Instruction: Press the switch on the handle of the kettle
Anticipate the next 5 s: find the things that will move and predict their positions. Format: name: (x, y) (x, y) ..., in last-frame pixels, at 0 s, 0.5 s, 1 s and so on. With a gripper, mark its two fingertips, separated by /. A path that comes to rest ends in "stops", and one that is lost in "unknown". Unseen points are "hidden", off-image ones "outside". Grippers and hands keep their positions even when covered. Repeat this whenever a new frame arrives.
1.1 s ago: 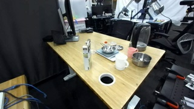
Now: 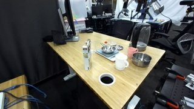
gripper: (137, 11)/(125, 8) (134, 14)/(122, 11) (134, 15)/(121, 12) (135, 18)/(122, 16) (132, 23)/(123, 21) (130, 24)/(128, 24) (132, 25)/(131, 25) (135, 25)/(135, 25) (138, 27)/(138, 27) (138, 27)/(138, 27) (135, 27)/(135, 27)

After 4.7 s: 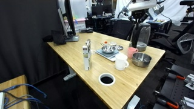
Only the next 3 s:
kettle lid: (143, 24) (143, 24) (143, 24) (143, 20) (144, 16) stops
gripper: (137, 28)/(137, 28) (134, 27)/(134, 27) (135, 28)/(135, 28) (135, 29)/(135, 29) (134, 33)/(134, 33) (129, 31)/(129, 31) (132, 22)/(131, 22)

